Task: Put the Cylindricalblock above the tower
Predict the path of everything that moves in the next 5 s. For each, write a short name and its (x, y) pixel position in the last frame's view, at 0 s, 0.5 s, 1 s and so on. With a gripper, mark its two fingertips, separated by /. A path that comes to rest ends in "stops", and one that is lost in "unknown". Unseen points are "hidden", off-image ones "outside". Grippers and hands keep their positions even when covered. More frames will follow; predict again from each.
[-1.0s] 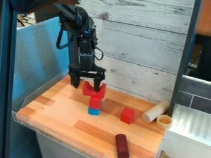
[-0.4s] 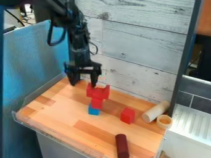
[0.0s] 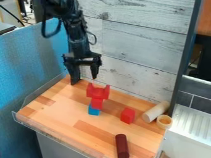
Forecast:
light wooden cylinder: (156, 111) (156, 111) (156, 111) (156, 111) (156, 111) (155, 111) (153, 110) (150, 108) (145, 103) (135, 94) (120, 86)
black robot gripper: (74, 78)/(94, 79) (80, 79)/(99, 82) (108, 84)/(121, 92) (126, 94)/(141, 104) (137, 100)/(155, 110) (139, 102)/(156, 112) (141, 105)/(157, 115) (142, 106)/(155, 114) (139, 101)/(151, 107) (129, 93)/(141, 98) (114, 86)/(127, 88)

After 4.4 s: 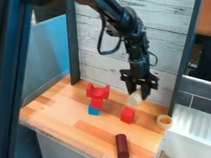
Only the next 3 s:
light wooden cylinder: (138, 95) (123, 87) (108, 79) (100, 80) (101, 83) (101, 84) (99, 87)
black robot gripper: (132, 95)/(144, 100) (117, 87)/(130, 90) (102, 80)/(115, 81) (93, 80)/(106, 81) (95, 83)/(107, 84) (94, 85)/(107, 86) (92, 87)/(105, 88)

